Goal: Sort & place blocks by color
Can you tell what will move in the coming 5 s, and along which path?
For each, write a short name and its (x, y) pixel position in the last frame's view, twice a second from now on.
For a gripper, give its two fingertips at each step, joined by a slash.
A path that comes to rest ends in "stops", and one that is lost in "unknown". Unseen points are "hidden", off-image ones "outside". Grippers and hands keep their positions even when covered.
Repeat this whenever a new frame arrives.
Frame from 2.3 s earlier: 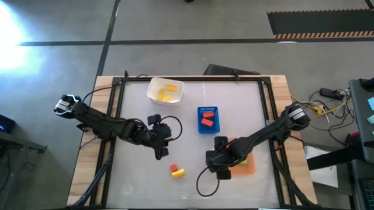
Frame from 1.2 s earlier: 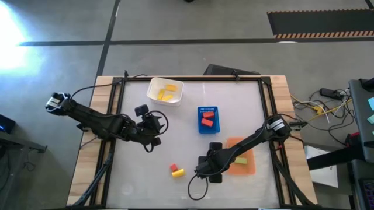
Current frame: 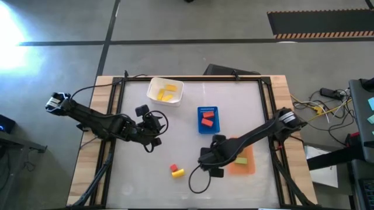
robot's left gripper: (163, 118)/(165, 124) (163, 118)/(165, 124) (163, 118)/(165, 124) (163, 118)/(165, 124) (163, 119)/(166, 125) (149, 123)/(154, 127) (131, 130)/(136, 132) (131, 130)/(131, 130) (125, 127)/(125, 127) (127, 128)/(127, 128) (138, 129)/(138, 129)
robot's right gripper: (213, 160)/(214, 155) (233, 152)/(234, 148) (243, 152)/(245, 147) (241, 153)/(244, 147) (234, 151)/(236, 145) (225, 138)/(227, 131) (215, 137)/(216, 129) stops

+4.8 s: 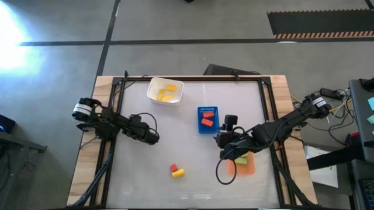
robot's left gripper: (129, 129)/(129, 129) (151, 131)/(151, 131) (146, 137)/(146, 137) (145, 132)/(145, 134) (148, 127)/(145, 136) (149, 129)/(147, 137) (148, 132)/(147, 137) (160, 130)/(160, 134) (179, 130)/(179, 135) (186, 135)/(187, 140) (196, 140)/(196, 145)
robot's right gripper: (214, 137)/(215, 129) (214, 137)/(215, 129) (215, 137)/(216, 130) (214, 137)/(216, 130) (214, 137)/(215, 130) (214, 138)/(215, 130) (213, 139)/(214, 131) (208, 142)/(209, 135) (201, 148)/(201, 140) (198, 149)/(199, 139) (197, 147)/(198, 137)

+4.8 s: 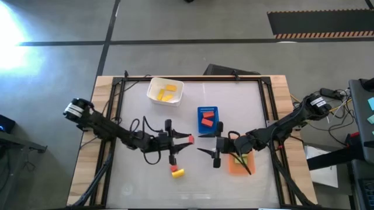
small red block: (191, 139) (194, 141) (196, 142) (202, 132) (206, 119) hidden (204, 114) hidden (204, 114) stops
robot's left gripper: (191, 136)/(192, 141) (198, 140)/(198, 146) (197, 139)/(198, 147) (188, 133)/(190, 143) (178, 125)/(181, 135) (178, 125)/(181, 135) (178, 125)/(181, 135) (178, 129)/(180, 139) (177, 141)/(178, 151) (175, 158)/(173, 168) (178, 164)/(174, 173)
robot's right gripper: (197, 148)/(198, 137) (197, 147)/(198, 137) (197, 145)/(198, 140) (203, 135)/(204, 130) (210, 121)/(211, 117) (210, 117)/(210, 114) (210, 117)/(210, 111) (209, 118)/(210, 112) (210, 136)/(210, 131) (211, 147)/(211, 141) (212, 147)/(211, 142)

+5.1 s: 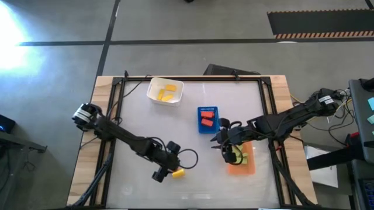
red cube: hidden hidden (175, 164) (179, 155) (182, 147) (184, 144) (184, 144) (184, 144) (185, 140) stops
robot's left gripper: (178, 164)/(173, 173) (177, 165)/(172, 172) (178, 165)/(175, 171) (180, 152)/(178, 156) (186, 141)/(187, 146) (184, 141)/(185, 147) (184, 142)/(185, 147) (184, 141)/(185, 147) (185, 138)/(186, 144) stops
robot's right gripper: (212, 147)/(211, 142) (211, 147)/(211, 142) (211, 147)/(211, 142) (207, 148)/(206, 143) (200, 147)/(200, 143) (190, 148)/(190, 142) (188, 150)/(188, 139) (187, 148)/(188, 137) (187, 146)/(187, 135) stops

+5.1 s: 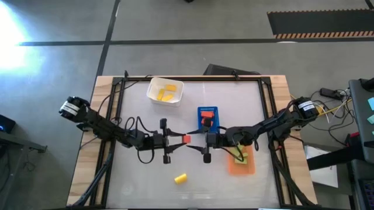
red cube: (186, 139) (186, 140) (186, 140) (189, 140) (203, 125) (208, 119) stops
robot's left gripper: (186, 136)/(187, 142) (186, 136)/(187, 142) (186, 135)/(187, 143) (182, 132)/(184, 146) (180, 130)/(181, 144) (180, 131)/(181, 144) (180, 132)/(182, 145) (178, 140)/(180, 153) (177, 141)/(179, 154) (177, 141)/(179, 153) (173, 127)/(176, 139)
robot's right gripper: (186, 145)/(187, 134) (186, 142)/(186, 136) (186, 142)/(186, 137) (189, 142)/(189, 137) (206, 121)/(208, 117) (206, 120)/(208, 116) (205, 121)/(208, 115) (204, 132)/(205, 125) (195, 164)/(194, 156) (188, 174)/(186, 164) (185, 180)/(183, 169)

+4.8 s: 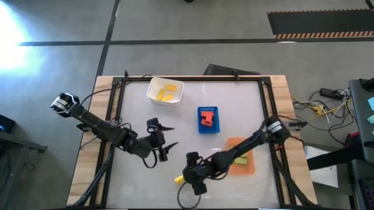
yellow cylinder: (181, 179) (181, 179) hidden hidden (192, 140) (192, 139) (192, 137) (193, 135) (191, 132) (178, 115) (165, 97)
robot's left gripper: (175, 130)/(178, 142) (172, 128)/(175, 140) (172, 128)/(175, 140) (172, 129)/(175, 141) (173, 130)/(176, 143) (181, 134)/(185, 146) (188, 130)/(193, 139) (189, 129)/(194, 136) (191, 131)/(193, 135) (176, 107)/(180, 110) (161, 84)/(165, 86)
robot's right gripper: (188, 181)/(185, 170) (183, 181)/(181, 171) (180, 182)/(179, 174) (180, 174)/(179, 170) (189, 150)/(189, 145) (188, 140)/(190, 136) (189, 139)/(190, 134) (189, 137)/(191, 133) (189, 138)/(191, 132) (193, 133)/(198, 122) (193, 134)/(198, 124)

